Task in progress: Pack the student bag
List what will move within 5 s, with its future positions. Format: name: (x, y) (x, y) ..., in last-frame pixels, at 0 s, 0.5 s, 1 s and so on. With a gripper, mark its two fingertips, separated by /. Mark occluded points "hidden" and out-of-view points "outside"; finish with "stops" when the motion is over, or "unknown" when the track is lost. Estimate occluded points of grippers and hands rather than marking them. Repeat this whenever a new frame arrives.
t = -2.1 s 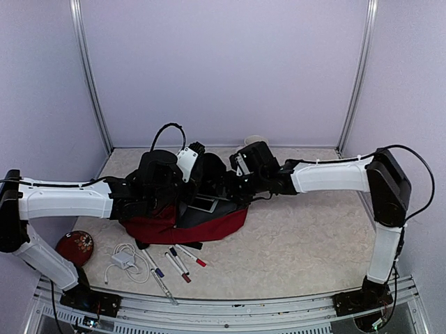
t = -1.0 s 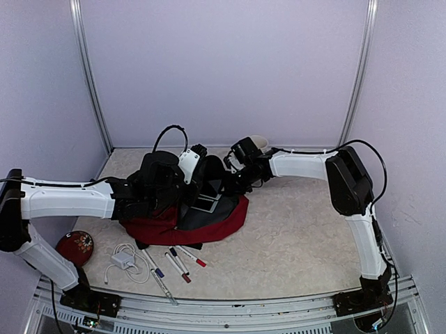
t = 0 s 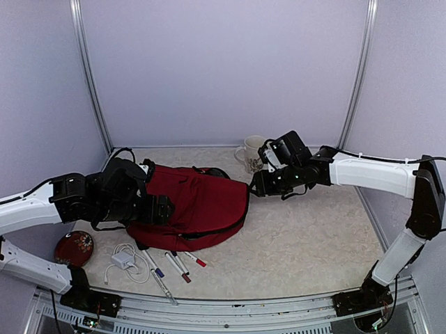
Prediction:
white charger with cable: (126, 262) (126, 262) (126, 263) (126, 264) (126, 265) (126, 265) (136, 251) (169, 229) (178, 242) stops
robot's left gripper: (147, 206)/(174, 209) (112, 241)/(140, 233) (106, 262)/(127, 242) (110, 278)/(129, 255) (116, 272)/(128, 254) (120, 266)/(128, 255) (116, 239)/(125, 227) (153, 149)/(158, 145) (167, 114)/(168, 114) (125, 237)/(154, 228) (111, 263)/(136, 250)
robot's right gripper: (249, 190)/(263, 189) (246, 202)/(261, 200) (251, 209)/(266, 206) (251, 208)/(265, 206) (251, 209)/(265, 206) (252, 208)/(265, 205) (239, 207)/(251, 203) (215, 178)/(216, 173) (196, 177)/(203, 171) (195, 229)/(211, 219) (198, 235)/(211, 225)

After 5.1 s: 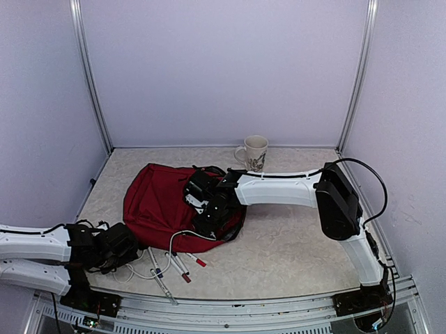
white charger with cable: (177, 246) (177, 236) (202, 208) (210, 202) (218, 197) (243, 210) (271, 230) (273, 238) (269, 241) (268, 232) (268, 215)
robot's left gripper: (113, 261)/(133, 252) (141, 248)/(141, 248) (154, 251)/(177, 256) (154, 245)/(177, 258) (177, 244)/(177, 244) (264, 195)/(265, 195) (262, 226)/(262, 226) (258, 236)/(259, 236) (259, 236)/(259, 236) (259, 235)/(259, 235) (262, 213)/(262, 213)
robot's right gripper: (200, 232)/(210, 224) (195, 217)/(207, 210) (218, 178)/(229, 175) (219, 177)/(230, 174) (226, 172)/(236, 169) (274, 146)/(282, 146) (283, 221)/(294, 220) (271, 236)/(282, 234) (260, 237)/(277, 233) (265, 236)/(277, 232) (266, 218)/(277, 216)

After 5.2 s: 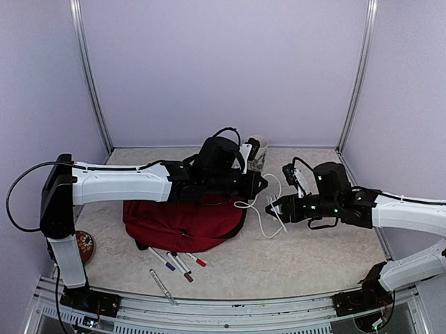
white charger with cable: (268, 207) (273, 199) (279, 192) (286, 189) (288, 193) (298, 192) (309, 190) (311, 191) (310, 193) (267, 184) (225, 185)
robot's left gripper: (265, 185)/(266, 185) (264, 169)/(265, 169) (269, 178)/(269, 178) (287, 171)/(288, 171) (282, 175)/(293, 184) (267, 165)/(295, 186) (226, 169)/(256, 180) (232, 197)/(255, 209) (233, 194)/(233, 194) (214, 154)/(215, 154) (208, 148)/(209, 148)
robot's right gripper: (267, 210)/(276, 207) (270, 198)/(275, 195) (277, 188)/(277, 187) (276, 180)/(276, 178) (287, 168)/(286, 167) (298, 161)/(296, 160) (313, 163)/(312, 164) (313, 167)/(313, 170) (312, 170)/(313, 172) (286, 151)/(287, 155) (201, 166)/(206, 170)

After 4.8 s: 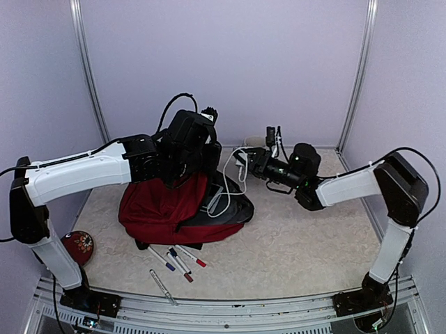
white charger with cable: (233, 177) (215, 196) (201, 211) (202, 210) (203, 212) hidden hidden hidden hidden hidden hidden
robot's left gripper: (211, 150)/(211, 151) (200, 142)/(200, 142) (198, 145)/(199, 145) (200, 152)/(200, 152) (203, 160)/(217, 165) (152, 160)/(180, 160) (119, 206)/(144, 195) (129, 218)/(145, 209) (135, 213)/(135, 212) (132, 212)/(132, 212) (122, 208)/(139, 200)
robot's right gripper: (234, 152)/(238, 157) (182, 191)/(189, 194) (192, 203)/(210, 199) (226, 196)/(248, 187) (239, 203)/(257, 200) (245, 197)/(259, 194) (160, 244)/(172, 225) (171, 236)/(174, 228) (187, 235)/(187, 235) (227, 229)/(227, 229) (239, 218)/(239, 218)

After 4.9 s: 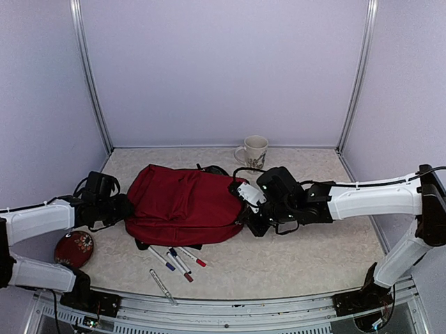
red backpack: (185, 205) (185, 205) (185, 205) (185, 205) (184, 207) (184, 210) (188, 213) (191, 215) (193, 217) stops
robot's left gripper: (124, 212)/(134, 207) (168, 184)/(181, 190) (213, 222)/(226, 244) (220, 228)/(220, 229) (215, 238)/(215, 238) (206, 246)/(207, 247) (157, 206)/(184, 215) (128, 223)/(151, 216) (153, 193)/(175, 191) (202, 171)/(226, 193) (231, 228)/(242, 247)
robot's right gripper: (241, 219)/(241, 219) (235, 214)/(235, 214) (235, 215)/(235, 215) (251, 206)/(251, 206) (256, 190)/(256, 190) (255, 179)/(255, 179) (252, 180)/(252, 180) (255, 186)/(255, 186) (260, 204)/(260, 204) (258, 207)/(258, 207) (258, 203)/(258, 203)

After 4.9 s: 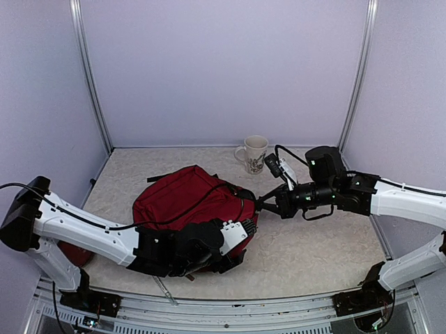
red backpack: (194, 219) (195, 219) (192, 219) (202, 213) (240, 214) (244, 227) (243, 234) (241, 234) (239, 234) (238, 237) (238, 241)
robot's left gripper: (230, 226)/(244, 250) (232, 240)/(233, 241) (225, 241)/(226, 242) (214, 214)/(214, 215) (238, 196)/(239, 197) (217, 212)/(223, 229) (276, 217)/(290, 250) (263, 207)/(275, 226) (257, 221)/(258, 222) (250, 227)/(251, 228) (279, 258)/(281, 269)
robot's right gripper: (258, 203)/(258, 203) (266, 197)/(266, 197) (255, 185)/(255, 185) (259, 159)/(259, 159) (294, 134)/(294, 134) (281, 177)/(281, 177) (277, 187)/(277, 187) (278, 186)/(278, 186) (289, 187)/(289, 187) (281, 189)/(281, 189) (297, 186)/(305, 189)

